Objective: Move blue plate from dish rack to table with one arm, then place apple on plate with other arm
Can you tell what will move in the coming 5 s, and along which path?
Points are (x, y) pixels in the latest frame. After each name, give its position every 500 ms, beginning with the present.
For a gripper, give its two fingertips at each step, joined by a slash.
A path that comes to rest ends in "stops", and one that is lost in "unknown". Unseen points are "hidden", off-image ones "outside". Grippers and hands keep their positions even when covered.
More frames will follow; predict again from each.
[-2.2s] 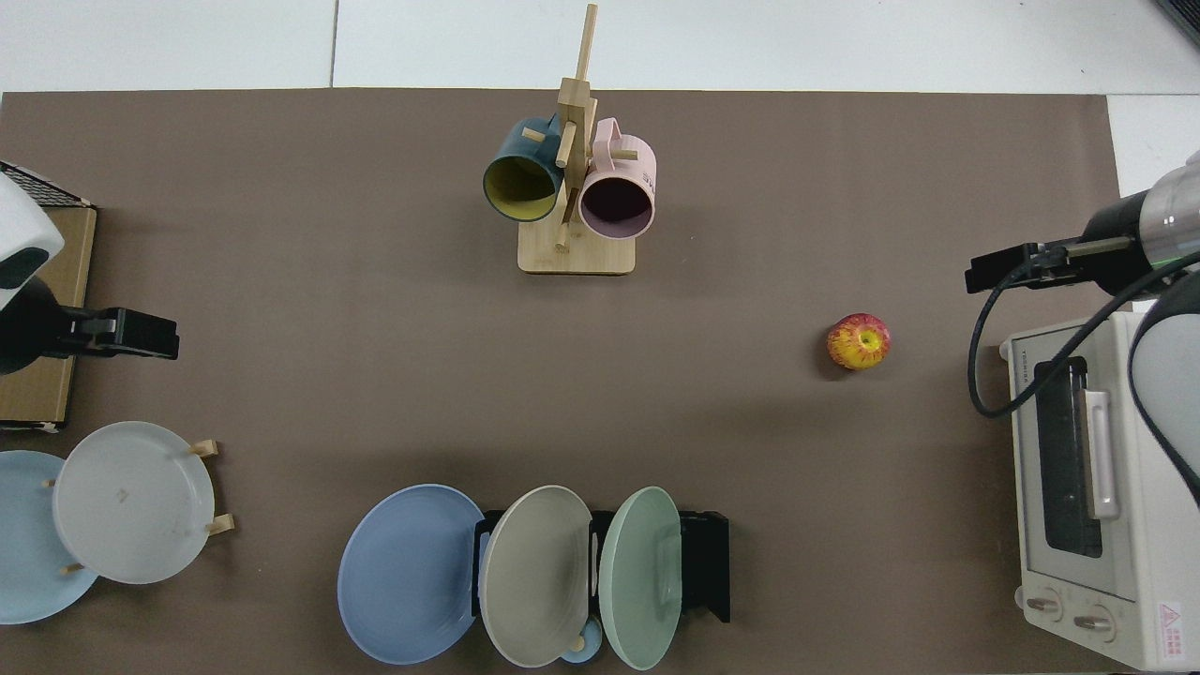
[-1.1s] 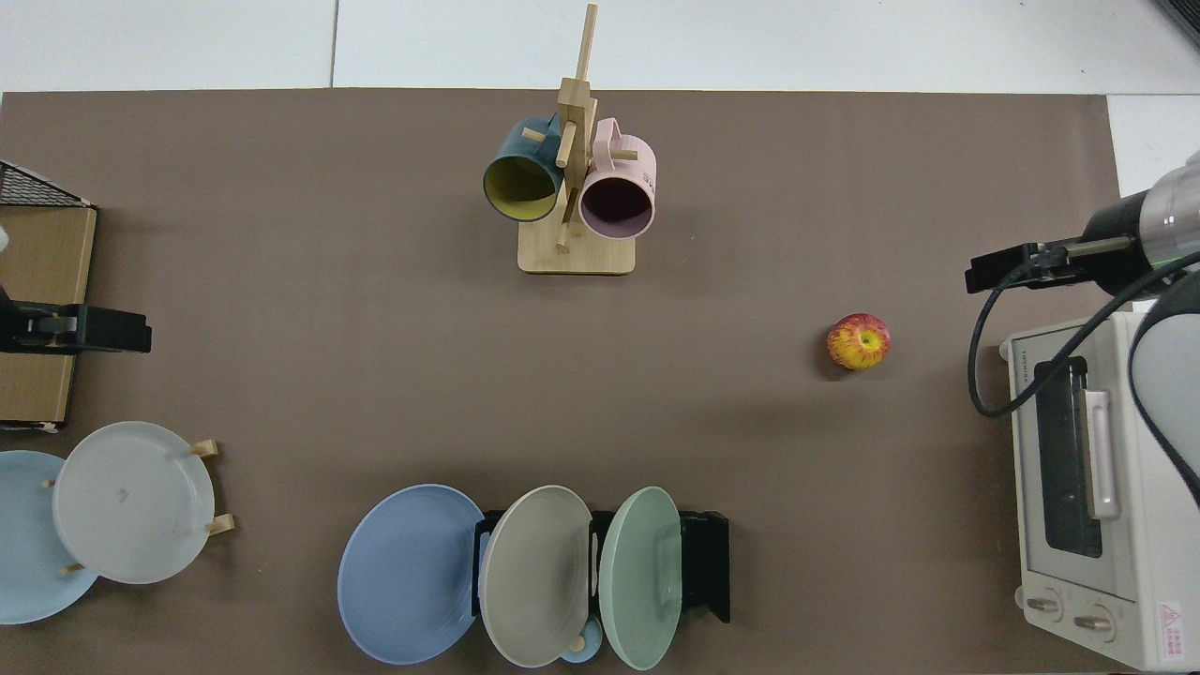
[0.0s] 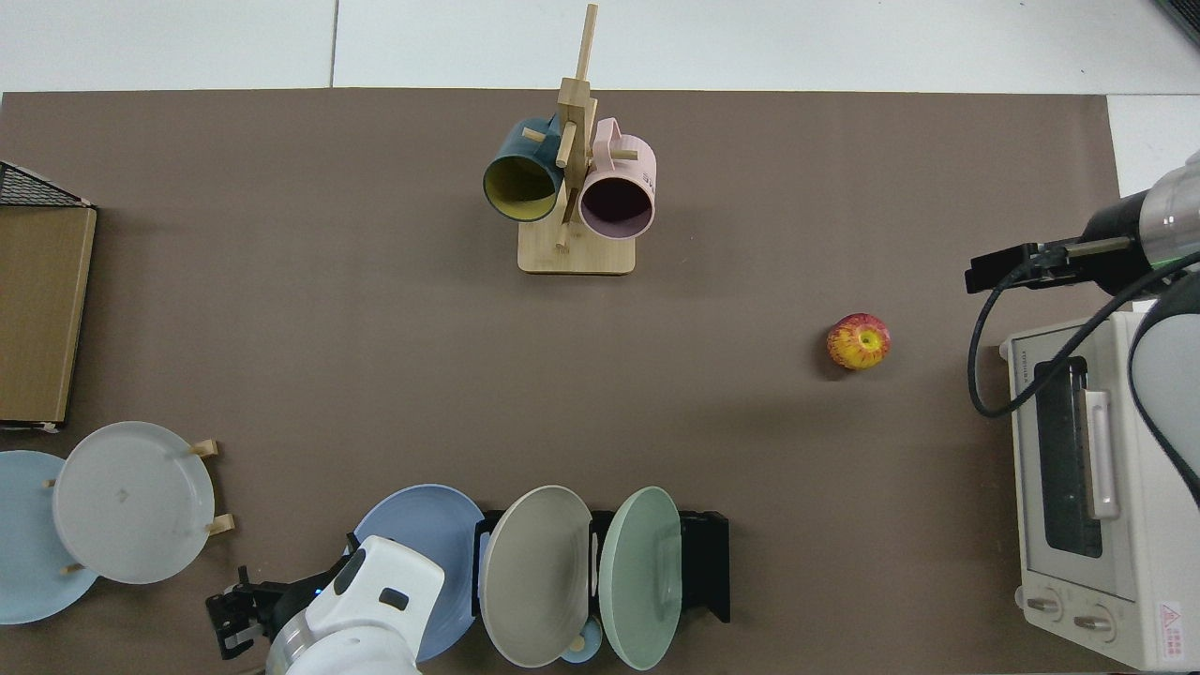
blue plate: (411, 574) (411, 574) (411, 574) (411, 574) (411, 574) (415, 570) (416, 560) (391, 518) (344, 444) (450, 397) (544, 393)
robot's left gripper: (347, 545)/(248, 578) (372, 562)/(281, 594) (388, 552)/(303, 573) (395, 541)/(310, 547) (404, 551)/(325, 553) (364, 540)/(346, 541) (358, 544)/(351, 545) (322, 525)/(315, 525) (262, 427)/(255, 428) (396, 376)/(391, 377) (498, 400)/(493, 401)
robot's right gripper: (1066, 275)/(976, 283) (1066, 275)/(976, 283) (1070, 275)/(979, 282) (1081, 261)/(989, 268) (1040, 249)/(951, 263) (949, 229)/(870, 237) (928, 238)/(851, 240) (860, 282)/(794, 284) (888, 303)/(825, 308) (887, 335)/(825, 342) (880, 337)/(831, 347)

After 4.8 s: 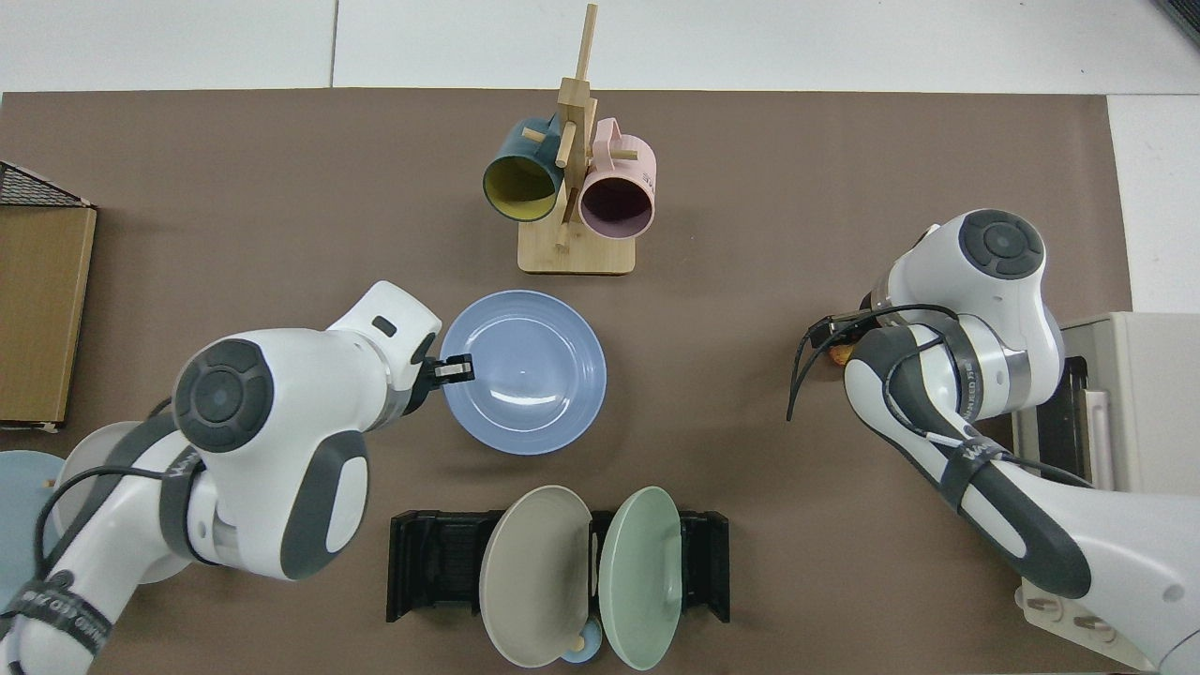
blue plate: (523, 371) (565, 415) stops
red-yellow apple: (859, 341) (866, 339) (907, 324) (947, 323) (937, 327) (726, 389) (652, 426) hidden hidden hidden (566, 437)
robot's left gripper: (474, 378)/(470, 378) (501, 416)/(496, 417) (504, 422)/(497, 422) (500, 411)/(437, 411) (380, 370)/(292, 374) (186, 370)/(90, 374) stops
robot's right gripper: (886, 336)/(830, 346) (883, 330)/(833, 340) (926, 307)/(868, 316) (974, 316)/(908, 324) (961, 319)/(896, 327) (769, 379)/(704, 378) (613, 446)/(554, 437) (589, 445)/(536, 436) (608, 432)/(542, 419) (675, 365)/(595, 353) (880, 292)/(792, 304)

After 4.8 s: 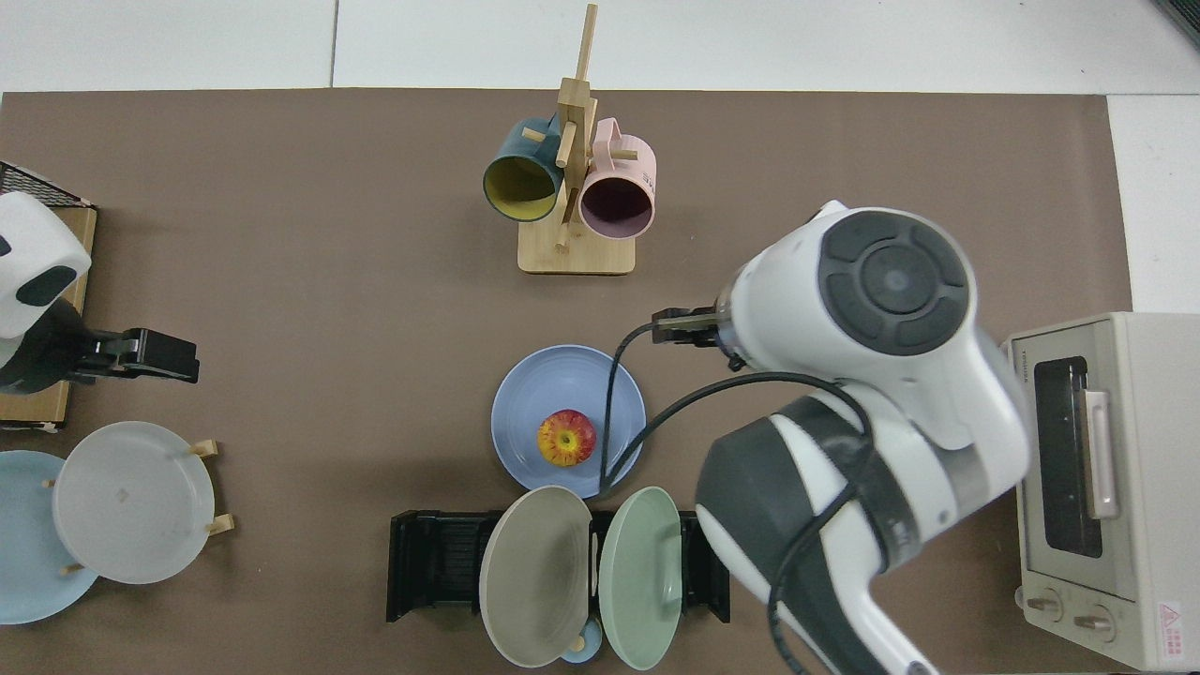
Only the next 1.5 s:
robot's right gripper: (779, 329)/(692, 331) (1007, 269)/(919, 286) (1044, 280)/(955, 295) (1060, 292)/(970, 305)

